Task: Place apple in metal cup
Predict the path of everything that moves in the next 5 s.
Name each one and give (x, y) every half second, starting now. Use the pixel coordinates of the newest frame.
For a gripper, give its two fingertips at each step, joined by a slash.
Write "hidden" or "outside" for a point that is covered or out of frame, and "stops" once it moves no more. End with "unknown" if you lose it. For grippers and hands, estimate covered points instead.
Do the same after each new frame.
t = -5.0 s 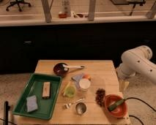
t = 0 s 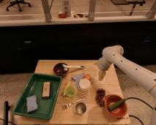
red-orange apple: (87, 78) (87, 78) (87, 78) (87, 78) (87, 78) (87, 78) (87, 78) (88, 78) (89, 77) (91, 77) (93, 77)
robot's right gripper: (100, 80)/(95, 67) (99, 80)/(94, 66) (98, 80)/(93, 67) (97, 80)/(93, 67) (97, 80)/(92, 67) (96, 82)/(89, 70) (93, 84)/(85, 72) (90, 82)/(86, 77) (90, 78)/(90, 78) (92, 77)/(92, 76) (93, 76)/(93, 76)

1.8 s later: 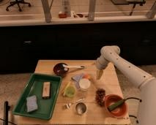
red-orange apple: (87, 78) (87, 78) (87, 78) (87, 78) (89, 77) (90, 77) (92, 77) (92, 79) (90, 83) (89, 87) (87, 90)
robot's right gripper: (97, 80)/(93, 67) (96, 81)/(90, 69) (94, 84)/(87, 71) (91, 83)/(85, 75) (89, 79)/(88, 78) (92, 77)/(91, 76) (93, 76)/(93, 75) (92, 79)/(92, 78) (90, 81)/(89, 80) (87, 85)/(86, 84) (84, 88)/(84, 88)

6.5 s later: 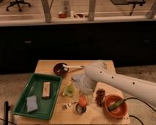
red-orange apple: (83, 101) (82, 102) (82, 103) (81, 103) (80, 105) (79, 106) (79, 107) (77, 106) (80, 108) stops
robot's right gripper: (82, 100)/(81, 99) (82, 101)/(81, 100) (82, 101)/(81, 100) (80, 102)/(79, 101) (79, 103)/(78, 102) (77, 105)/(76, 104) (79, 107)/(73, 104) (85, 110)/(68, 102) (87, 110)/(68, 101) (87, 109)/(69, 101) (88, 109)/(70, 101)

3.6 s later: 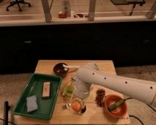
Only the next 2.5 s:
red-orange apple: (77, 106) (80, 108) stops

